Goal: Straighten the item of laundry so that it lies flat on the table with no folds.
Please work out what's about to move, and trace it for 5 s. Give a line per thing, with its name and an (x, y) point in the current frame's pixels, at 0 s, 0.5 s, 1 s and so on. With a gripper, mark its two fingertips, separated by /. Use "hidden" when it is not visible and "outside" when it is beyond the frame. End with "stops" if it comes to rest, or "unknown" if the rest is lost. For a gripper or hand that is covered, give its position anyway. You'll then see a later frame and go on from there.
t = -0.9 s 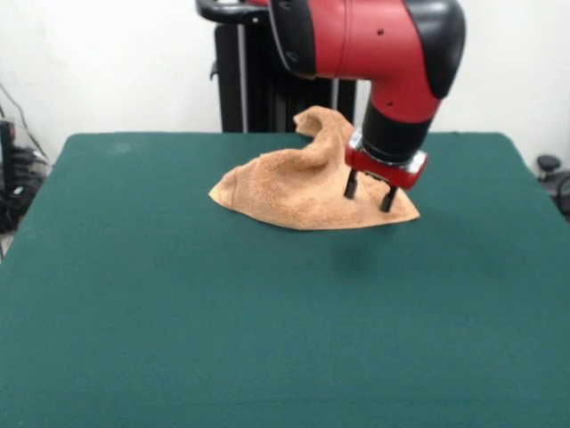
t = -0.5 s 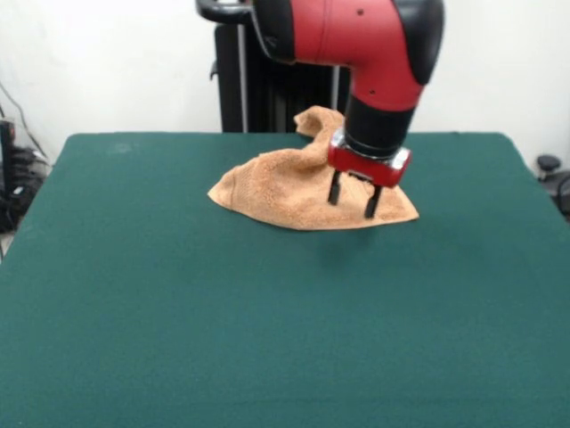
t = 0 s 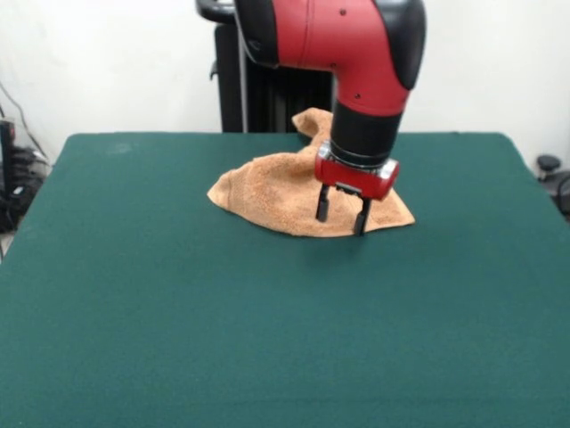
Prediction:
gripper: (355, 234)/(328, 224) (355, 235)/(328, 225) (356, 235)/(328, 225) (355, 236)/(328, 226) (356, 237)/(328, 227) (354, 238)/(334, 231) (345, 237)/(345, 237) stops

